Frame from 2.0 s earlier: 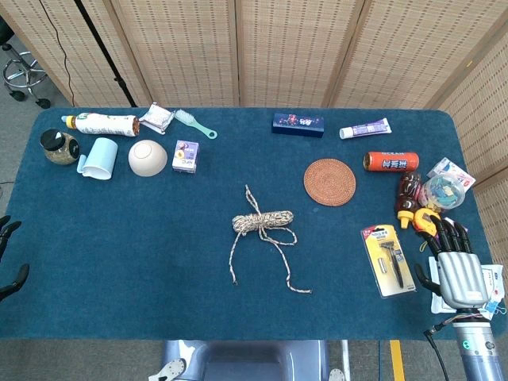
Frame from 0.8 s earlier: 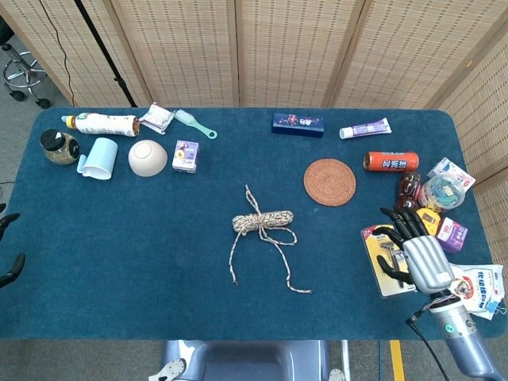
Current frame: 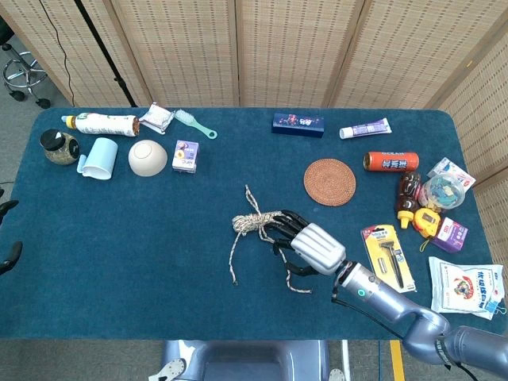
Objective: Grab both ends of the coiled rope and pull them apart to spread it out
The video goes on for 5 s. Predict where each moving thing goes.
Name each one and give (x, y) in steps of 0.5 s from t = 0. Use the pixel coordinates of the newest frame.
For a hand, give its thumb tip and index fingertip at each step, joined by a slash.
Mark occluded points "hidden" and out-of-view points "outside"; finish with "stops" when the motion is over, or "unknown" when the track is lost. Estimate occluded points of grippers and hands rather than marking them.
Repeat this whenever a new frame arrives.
left robot hand: (21, 242)/(18, 202) (18, 240)/(17, 198) (19, 239)/(17, 198) (17, 239)/(16, 198) (17, 239)/(16, 198) (18, 239)/(16, 197) (15, 241)/(14, 199) (14, 241)/(13, 199) (13, 241)/(12, 198) (15, 240)/(15, 198) (35, 242)/(40, 202)
right robot hand: (286, 265)/(275, 252) (279, 272)/(270, 266) (280, 273)/(272, 267) (281, 271)/(271, 263) (286, 271)/(277, 264) (288, 271)/(280, 268) (286, 272)/(282, 269) (287, 270)/(284, 266) (287, 269)/(284, 266) (288, 268)/(285, 264) (290, 265)/(286, 260)

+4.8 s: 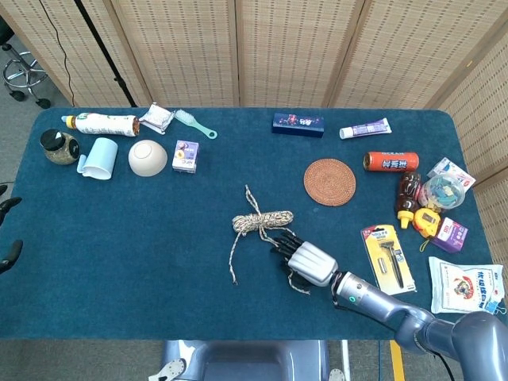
left robot hand: (20, 240)/(21, 198) (58, 244)/(68, 208) (116, 253)/(133, 229) (164, 260)/(181, 248) (188, 265)/(202, 256) (198, 269)/(213, 260) (207, 273)/(219, 266) (217, 272)/(227, 267) (225, 271)/(234, 267) (229, 272)/(235, 268) (231, 272)/(236, 269)
right robot hand: (289, 266)/(286, 261) (291, 263)/(287, 258) (292, 262)/(288, 256) (293, 261)/(289, 256) (295, 261)/(292, 255) (299, 260)/(296, 255) (303, 260)/(299, 254) (306, 259)/(303, 254) (307, 258)/(305, 253) (306, 255)/(302, 250) (306, 255)/(303, 249)

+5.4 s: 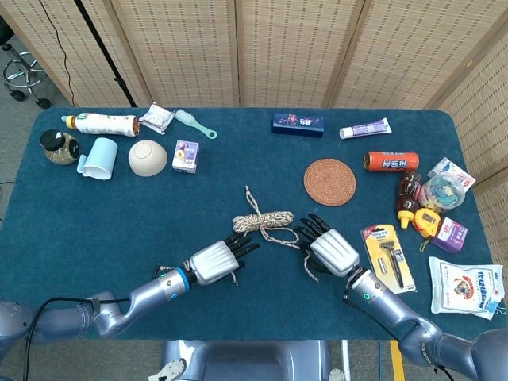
coiled beige rope: (267, 229) (267, 229) (267, 229) (267, 229) (267, 228) (266, 227) (265, 226) (260, 227) (249, 230) (237, 233) (237, 232)
left robot hand: (231, 272)/(236, 269) (233, 271)/(238, 268) (234, 271)/(239, 268) (234, 271)/(239, 268) (234, 270)/(238, 268) (230, 268)/(234, 266) (220, 260)/(224, 258) (200, 247)/(203, 244) (174, 232)/(177, 229) (151, 219)/(154, 215) (124, 209)/(127, 205)
right robot hand: (306, 255)/(303, 249) (307, 254)/(304, 249) (308, 254)/(305, 248) (309, 254)/(306, 248) (310, 254)/(306, 248) (310, 254)/(306, 248) (309, 253)/(306, 247) (310, 247)/(307, 242) (320, 240)/(316, 235) (333, 235)/(329, 229) (355, 227)/(352, 222)

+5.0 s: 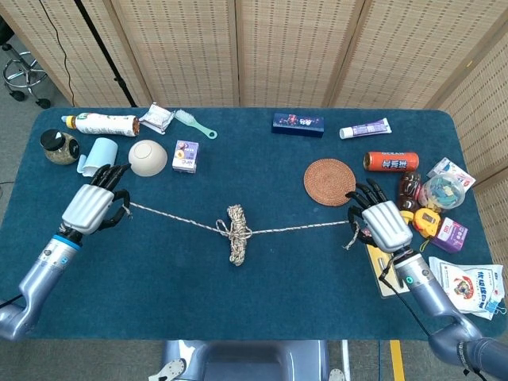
left robot hand: (124, 209)/(127, 205) (98, 205)/(102, 201) (74, 204)/(77, 200) (54, 201)/(57, 197) (54, 195)/(57, 191) (79, 186)/(82, 182) (126, 185)/(130, 180) (170, 194)/(180, 180) (185, 206)/(205, 171) (164, 217)/(183, 168) (100, 235)/(104, 181)
right robot hand: (355, 227)/(352, 222) (368, 228)/(365, 221) (383, 227)/(379, 220) (391, 226)/(387, 218) (395, 223)/(392, 215) (390, 221)/(387, 214) (359, 224)/(355, 216) (327, 226)/(319, 214) (318, 226)/(307, 204) (331, 223)/(323, 187) (372, 219)/(364, 186)

